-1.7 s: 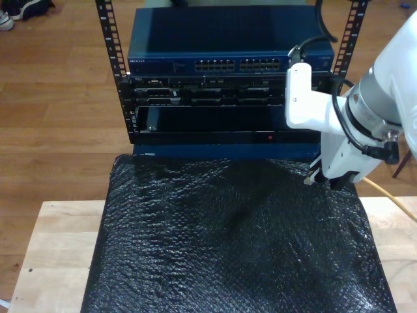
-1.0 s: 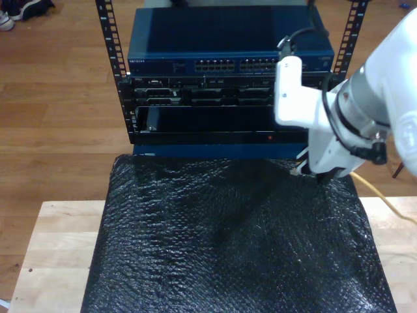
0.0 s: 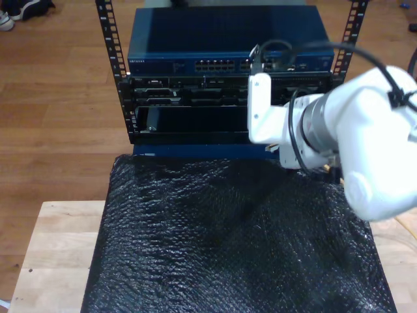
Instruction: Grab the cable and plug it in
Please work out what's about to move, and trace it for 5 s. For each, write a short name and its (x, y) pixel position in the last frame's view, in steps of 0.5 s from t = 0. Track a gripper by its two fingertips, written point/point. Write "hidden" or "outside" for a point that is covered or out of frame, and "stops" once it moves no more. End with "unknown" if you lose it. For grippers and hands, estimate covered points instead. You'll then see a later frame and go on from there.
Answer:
yellow ethernet cable: (349, 185) (346, 183) (349, 185) (354, 188) (356, 190) (355, 190) (359, 191) (360, 189) (359, 188) (362, 185) (367, 182)
robot's right gripper: (282, 147)/(282, 141) (272, 140)/(272, 135) (271, 139)/(271, 134) (261, 125)/(261, 120) (252, 122)/(251, 116) (243, 105)/(242, 100) (244, 107)/(243, 102) (257, 88)/(257, 83) (251, 93)/(251, 88) (249, 89)/(250, 85) (273, 77)/(274, 72)

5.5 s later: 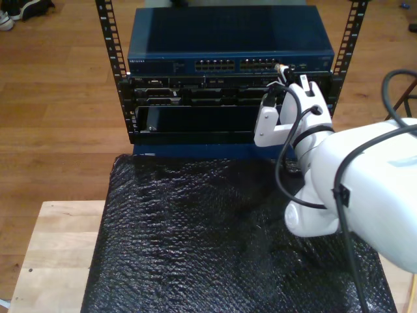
robot's right gripper: (286, 78)/(287, 74) (288, 78)/(289, 75) (286, 81)/(287, 77) (282, 76)/(283, 73) (280, 75)/(281, 71) (280, 74)/(281, 70) (284, 75)/(285, 72) (284, 73)/(285, 70) (282, 73)/(283, 70) stops

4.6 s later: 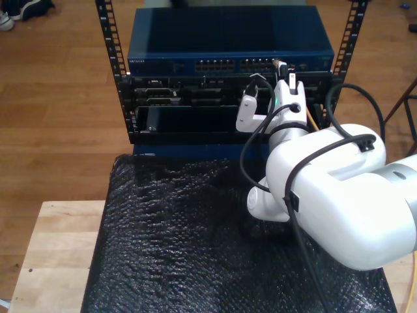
yellow ethernet cable: (366, 176) (364, 176) (361, 177) (360, 177) (359, 176) (358, 176) stops
robot's right gripper: (281, 73)/(282, 70) (279, 71)/(280, 68) (276, 73)/(277, 70) (276, 76)/(277, 72) (276, 68)/(277, 65) (279, 72)/(280, 68) (280, 74)/(285, 61) (273, 113)/(278, 87) (319, 123)/(320, 91) outside/(405, 119) outside

